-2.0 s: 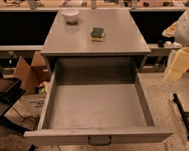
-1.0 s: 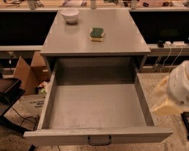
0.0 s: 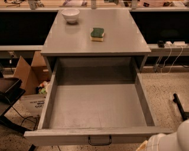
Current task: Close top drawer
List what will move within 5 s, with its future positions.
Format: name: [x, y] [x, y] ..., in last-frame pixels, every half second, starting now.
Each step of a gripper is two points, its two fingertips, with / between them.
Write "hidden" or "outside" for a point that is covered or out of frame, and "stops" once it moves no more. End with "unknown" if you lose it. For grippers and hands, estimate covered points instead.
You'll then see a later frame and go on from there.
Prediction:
gray drawer with black handle: [98, 102] [98, 102] [98, 102] [98, 98] [98, 96] [98, 91] [97, 89] [97, 88] [97, 85] [97, 82] [97, 79]
robot gripper with yellow fingers: [136, 150]/[138, 150] [127, 150]/[128, 150] [115, 150]/[116, 150] [114, 142]/[114, 145] [114, 136]/[114, 138] [112, 123]/[111, 126] [111, 119]/[110, 122] [110, 117]/[109, 119] [109, 110]/[108, 113] [109, 103]/[108, 105] [108, 96]/[107, 99]

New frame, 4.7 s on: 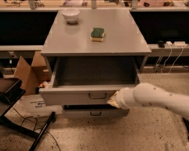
gray drawer with black handle: [97, 81] [96, 79] [97, 77] [97, 76] [97, 74] [96, 72] [96, 71] stops
robot gripper with yellow fingers: [108, 100]/[107, 103] [109, 94]/[107, 97] [108, 90]/[107, 92] [108, 87]/[107, 90] [109, 84]/[107, 86] [110, 81]/[108, 83] [112, 78]/[110, 80] [112, 77]/[110, 81] [113, 75]/[109, 84] [114, 74]/[108, 86] [115, 74]/[107, 89]

